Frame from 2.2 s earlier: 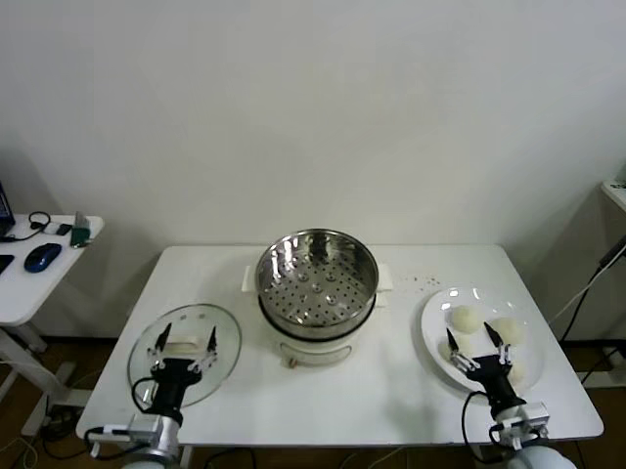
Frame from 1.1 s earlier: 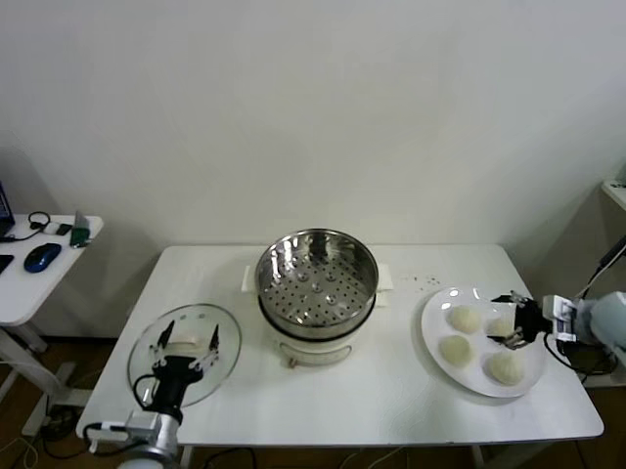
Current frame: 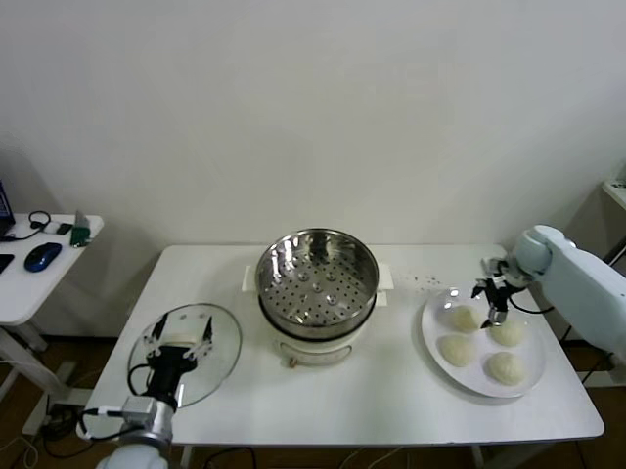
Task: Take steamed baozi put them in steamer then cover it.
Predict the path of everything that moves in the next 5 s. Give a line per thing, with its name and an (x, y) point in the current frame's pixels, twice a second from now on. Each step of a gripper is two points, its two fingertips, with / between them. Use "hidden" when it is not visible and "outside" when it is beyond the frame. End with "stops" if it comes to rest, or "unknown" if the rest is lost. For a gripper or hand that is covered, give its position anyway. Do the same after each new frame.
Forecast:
white baozi: (466, 319) (466, 319) (466, 319) (462, 300) (430, 244) (375, 233) (327, 236) (323, 251) (319, 265) stops
robot's left gripper: (166, 317)/(208, 320) (164, 318)/(206, 321) (163, 321)/(205, 324) (163, 321)/(205, 324) (162, 325)/(205, 328) stops
robot's right gripper: (471, 302)/(480, 332) (465, 307)/(475, 335) (466, 308)/(475, 333) (458, 286)/(469, 310) (415, 222)/(432, 245) (342, 212)/(368, 226) (311, 241)/(339, 246) (308, 261)/(336, 264) (306, 263)/(340, 267) (330, 234)/(363, 248) (399, 232)/(416, 265)

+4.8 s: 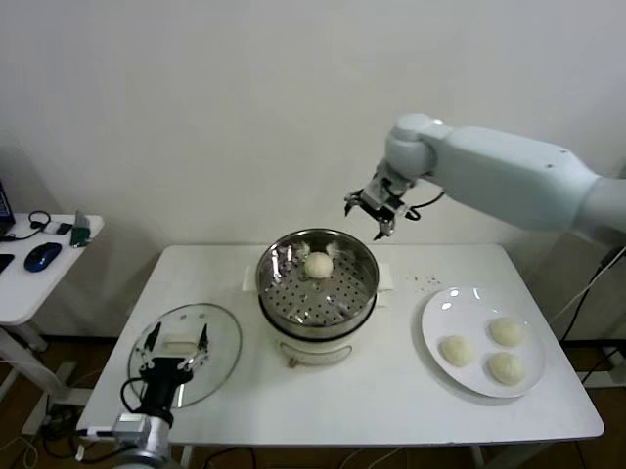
white baozi: (457, 350) (457, 350) (457, 350) (457, 350) (456, 340) (454, 316) (413, 284) (347, 248) (312, 252) (298, 282) (295, 289)
robot's left gripper: (159, 326)/(204, 327) (155, 330)/(200, 332) (153, 333)/(198, 334) (155, 331)/(200, 333) (154, 332)/(199, 333) (154, 334)/(199, 335) (168, 330)/(211, 334) (172, 330)/(216, 337) (172, 334)/(216, 340) (166, 329)/(210, 335) (162, 325)/(206, 330)
robot's right gripper: (366, 219)/(389, 248) (438, 268)/(449, 302) (460, 318)/(470, 352) (458, 335)/(468, 369) (455, 339)/(463, 366) (456, 315)/(461, 341) (418, 233)/(421, 259) (339, 216)/(341, 242) (304, 253)/(307, 279) (296, 277)/(301, 302) (299, 272)/(306, 303)

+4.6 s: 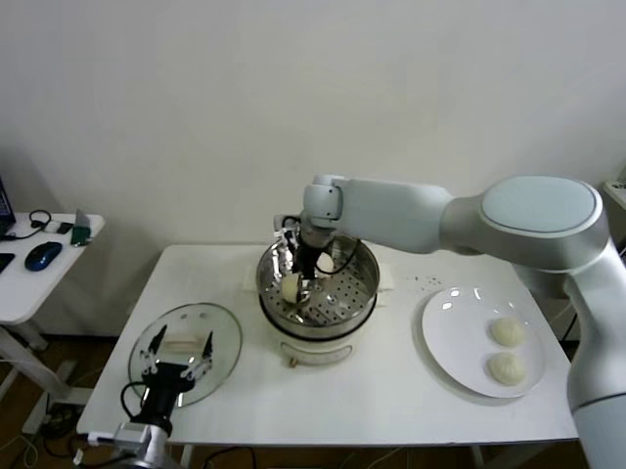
white baozi: (506, 368) (506, 368) (506, 368) (506, 368) (506, 368) (506, 368) (505, 368) (485, 334) (445, 280) (379, 247) (332, 278)
robot's right gripper: (296, 278)/(301, 305) (303, 268)/(310, 299) (371, 250)/(383, 282) (458, 297)/(473, 332) (491, 337)/(508, 373) (504, 351)/(520, 388) (505, 358)/(518, 387) (489, 336)/(503, 363) (433, 261)/(455, 283) (355, 239)/(385, 250) (315, 285)/(346, 289)

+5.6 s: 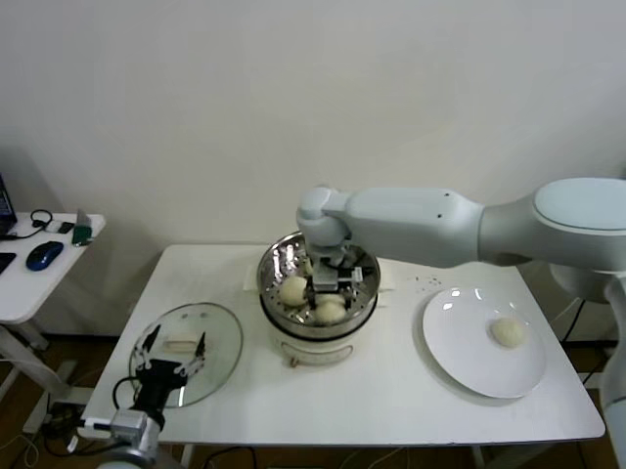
white baozi: (507, 331) (507, 331) (507, 331) (507, 331) (507, 331) (507, 331) (507, 331) (504, 324) (501, 312) (440, 244) (380, 234)
robot's right gripper: (318, 312)/(350, 313) (316, 299)/(355, 300) (353, 248)/(386, 269) (442, 254)/(457, 288) (501, 296)/(511, 331) (513, 309)/(523, 342) (506, 320)/(517, 352) (506, 321)/(517, 348) (496, 300)/(503, 326) (437, 235)/(440, 260) (377, 226)/(380, 252)

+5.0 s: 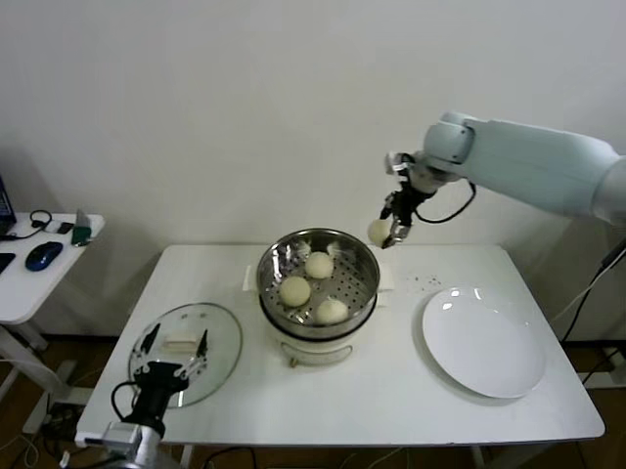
white baozi: (382, 233) (347, 260) (344, 274) (344, 283) stops
robot's left gripper: (158, 328)/(204, 333) (154, 330)/(200, 336) (156, 326)/(201, 332) (158, 325)/(203, 331) (159, 321)/(203, 327) (155, 315)/(200, 324) (148, 310)/(187, 331) (164, 320)/(175, 348) (175, 331)/(178, 357) (177, 319)/(180, 343) (178, 307)/(182, 330)
robot's right gripper: (380, 225)/(383, 251) (348, 253)/(352, 278) (347, 270)/(352, 297) (345, 261)/(349, 291) (349, 226)/(351, 258) (361, 195)/(348, 228) (416, 183)/(385, 206) (510, 223)/(469, 231) (548, 258)/(504, 259) (556, 272)/(511, 271) (554, 276)/(509, 275)

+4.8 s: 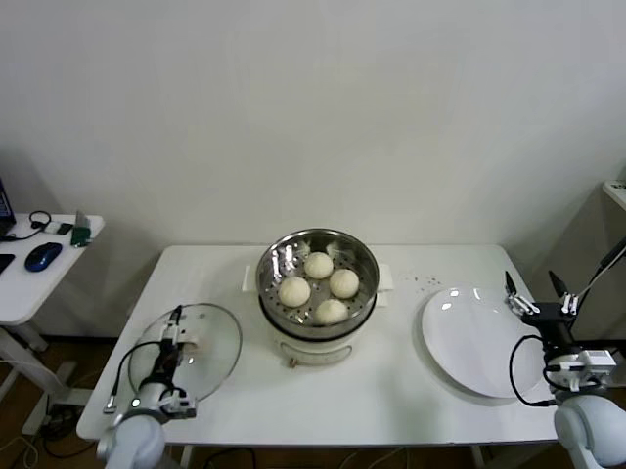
glass lid with white handle: (185, 355) (184, 352) (177, 350) (154, 334) (152, 291) (211, 268) (266, 270) (292, 273) (310, 276) (319, 278) (319, 278)
robot's left gripper: (179, 309)/(183, 333) (179, 310)/(182, 326) (177, 316)/(178, 318) (152, 299)/(153, 301) (139, 254)/(141, 257) (196, 227)/(197, 230) (263, 232)/(264, 235) (302, 235)/(302, 238) (312, 238)/(313, 241) (314, 241)/(315, 244) (316, 241)/(316, 245)
robot's right gripper: (555, 275)/(510, 274) (550, 276)/(505, 275) (548, 275)/(503, 275) (545, 269)/(501, 270) (536, 265)/(492, 268) (533, 266)/(490, 269) (548, 273)/(504, 275) (561, 280)/(516, 281) stops

